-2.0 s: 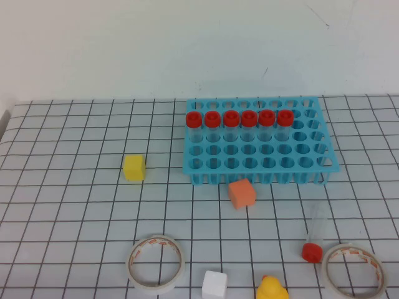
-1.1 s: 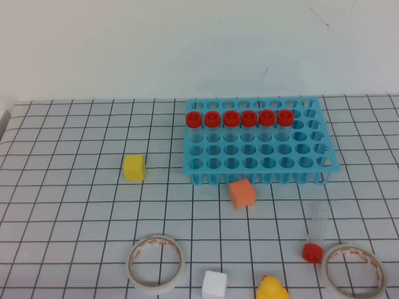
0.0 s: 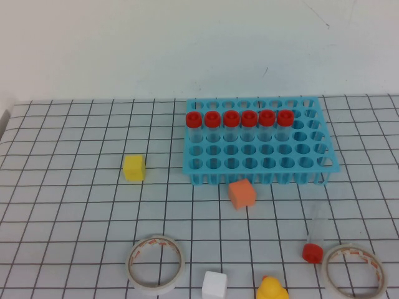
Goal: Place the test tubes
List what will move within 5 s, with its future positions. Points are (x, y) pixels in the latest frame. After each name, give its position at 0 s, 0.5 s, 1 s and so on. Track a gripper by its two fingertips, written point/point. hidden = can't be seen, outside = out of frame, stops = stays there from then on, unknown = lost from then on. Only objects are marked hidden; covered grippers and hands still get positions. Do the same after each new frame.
clear test tube with red cap: (316, 234) (316, 234) (316, 234) (316, 234) (316, 234) (315, 233) (301, 223) (271, 201) (240, 179) (172, 111) (78, 141)
left gripper: outside outside (31, 258)/(19, 257) (33, 258)/(21, 258) (37, 258)/(24, 258) (40, 258)/(27, 258) (37, 251)/(25, 250) (31, 235)/(19, 232) (24, 218)/(14, 214) (13, 170)/(3, 164) (32, 146)/(2, 137)
right gripper: outside outside outside outside (324, 214)/(302, 194) (335, 224)/(307, 211) (315, 217)/(302, 207) (287, 204)/(278, 189) (258, 191)/(254, 172) (185, 147)/(186, 121) (96, 185)/(96, 151)

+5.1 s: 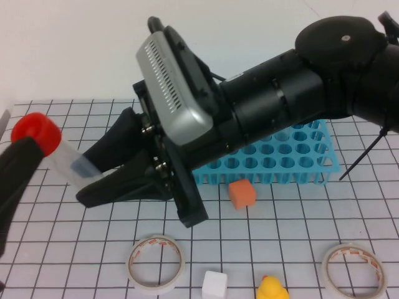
clear test tube with red cap: (60, 154) (54, 149) (60, 151) (61, 154) (61, 154) (61, 154) (65, 149) (90, 118) (131, 79) (231, 83) (308, 109)
left gripper: (37, 143)/(3, 134) (64, 149)/(14, 118) (62, 148)/(25, 121) (62, 148)/(25, 121) (62, 148)/(25, 121) (62, 148)/(25, 121) (69, 140)/(35, 117) (94, 103)/(68, 86) (137, 58)/(115, 46) (243, 61)/(222, 49) (318, 92)/(299, 86)
right gripper: (79, 197)/(78, 162) (74, 194)/(75, 158) (76, 198)/(78, 162) (150, 243)/(137, 199) outside outside outside outside outside outside outside

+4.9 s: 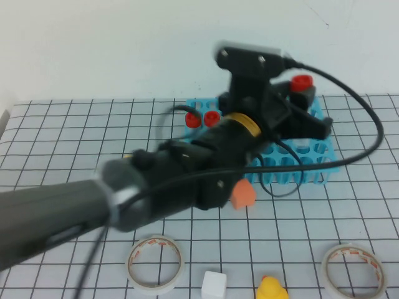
clear test tube with red cap: (302, 111) (320, 105) (296, 114) (299, 118) (301, 120) (302, 124) stops
left gripper: (311, 93)/(292, 88) (333, 90)/(316, 84) (308, 99)/(292, 94) (310, 104)/(295, 99) (313, 108)/(297, 103) (312, 116)/(297, 111) (311, 68)/(279, 60) (184, 19)/(142, 12) (112, 103)/(78, 99) (61, 220)/(39, 219) (30, 290)/(16, 291)

